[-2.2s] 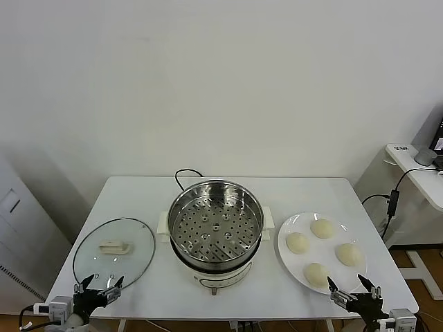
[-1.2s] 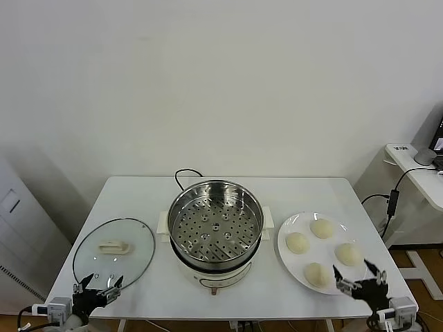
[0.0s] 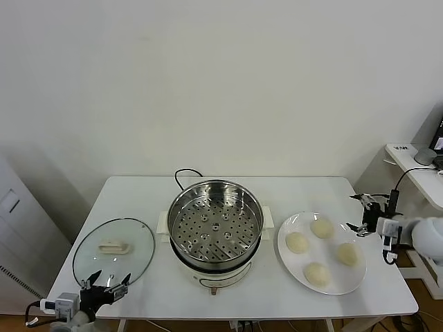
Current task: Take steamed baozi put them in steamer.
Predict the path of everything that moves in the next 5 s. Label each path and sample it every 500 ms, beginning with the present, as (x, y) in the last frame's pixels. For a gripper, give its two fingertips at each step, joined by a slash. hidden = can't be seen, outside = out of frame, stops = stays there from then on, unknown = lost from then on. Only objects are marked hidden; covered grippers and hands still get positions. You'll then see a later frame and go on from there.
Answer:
white baozi: (323, 228) (323, 228) (323, 228) (323, 228) (323, 227) (323, 226) (308, 201) (264, 164) (223, 177) (218, 197) (217, 204)
robot's right gripper: (348, 198)/(345, 223) (336, 205)/(340, 230) (322, 211)/(329, 234) (317, 215)/(324, 237) (316, 219)/(321, 235) (319, 219)/(323, 231) (302, 187)/(309, 199) (242, 158)/(253, 169) (210, 182)/(224, 187) (208, 201)/(222, 203) (207, 207)/(221, 209)

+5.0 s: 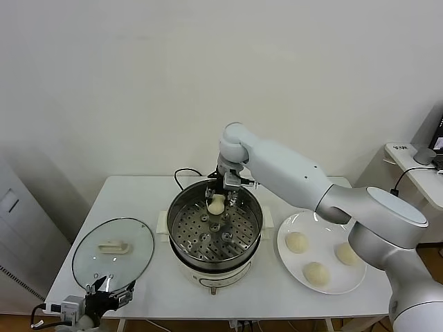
white baozi: (297, 243) (297, 243) (297, 243) (297, 243) (297, 243) (297, 243) (297, 241) (297, 234) (297, 226) (283, 207) (248, 182)
robot's right gripper: (207, 207)/(221, 209) (202, 198)/(228, 203) (238, 177)/(264, 189) (279, 187)/(297, 207) (295, 208)/(307, 230) (293, 221)/(303, 243) (293, 228)/(301, 250) (293, 235)/(298, 248) (296, 230)/(300, 241) (280, 191)/(283, 202) (235, 175)/(237, 188)

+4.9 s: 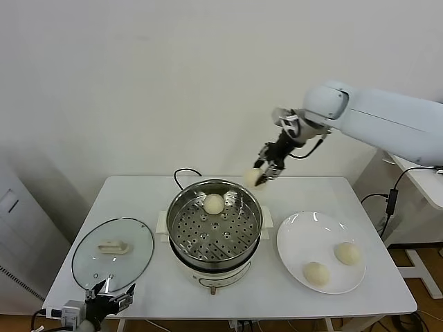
white baozi: (254, 178) (222, 195) (200, 210) (195, 221) (192, 224) stops
robot's right gripper: (244, 174)/(246, 186) (209, 191)/(210, 203) (200, 208)/(199, 220) (195, 216)/(194, 229) (196, 206)/(194, 231) (235, 188)/(236, 213) (290, 201)/(297, 227) (313, 226)/(322, 253) (315, 246)/(326, 273) (312, 255)/(322, 281) (315, 266)/(320, 283)

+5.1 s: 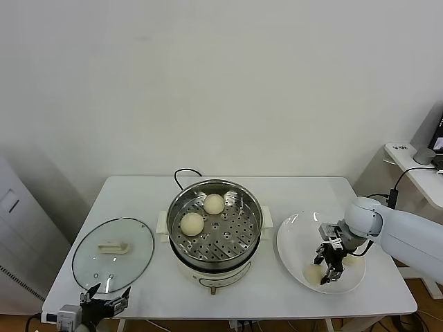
white baozi: (316, 274) (316, 268) (278, 220) (245, 187) (233, 211) (221, 235) (214, 247) stops
robot's right gripper: (314, 267)/(319, 282) (313, 256)/(317, 270) (285, 191)/(291, 205) (227, 182)/(238, 193) (209, 218)/(225, 223) (206, 239)/(222, 239) (202, 250)/(219, 248) (198, 228)/(227, 230) (247, 174)/(269, 191) (311, 179)/(326, 201) (338, 207)/(350, 231)

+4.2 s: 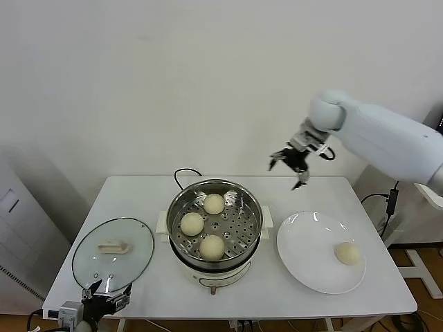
white baozi: (348, 254) (348, 254) (348, 254) (348, 254) (348, 254) (349, 253) (336, 232) (296, 202) (271, 201) (251, 207) (237, 214)
robot's right gripper: (275, 172)/(294, 192) (327, 188)/(340, 211) (341, 218)/(353, 241) (343, 234)/(355, 258) (342, 243)/(351, 264) (345, 249)/(351, 261) (334, 229)/(338, 241) (291, 194)/(293, 207) (257, 189)/(258, 201) (244, 198)/(243, 211) (236, 211)/(236, 223)

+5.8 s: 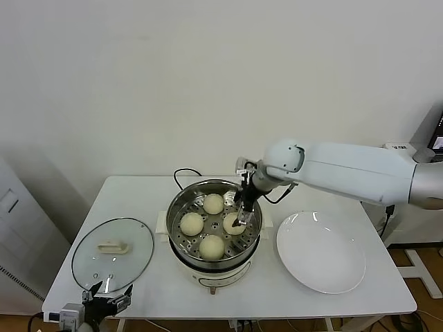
glass lid with cream handle: (113, 255) (113, 255) (113, 255) (113, 255) (113, 255) (113, 255) (113, 255) (113, 255) (112, 253) (106, 240) (100, 227)
robot's left gripper: (103, 282)/(132, 284) (101, 278)/(130, 280) (101, 274)/(130, 277) (103, 268)/(132, 272) (90, 252)/(118, 263) (92, 244)/(109, 260) (104, 235)/(113, 251) (104, 229)/(109, 244) (107, 230)/(110, 238) (107, 231)/(108, 232) (95, 203)/(95, 204)
robot's right gripper: (235, 203)/(233, 227) (239, 166)/(230, 188) (273, 138)/(255, 153) (309, 151)/(285, 160) (331, 189)/(306, 193) (338, 215)/(313, 216) (339, 225)/(314, 225) (338, 228)/(314, 229) (341, 226)/(317, 227) (345, 223)/(320, 224) (345, 217)/(320, 218)

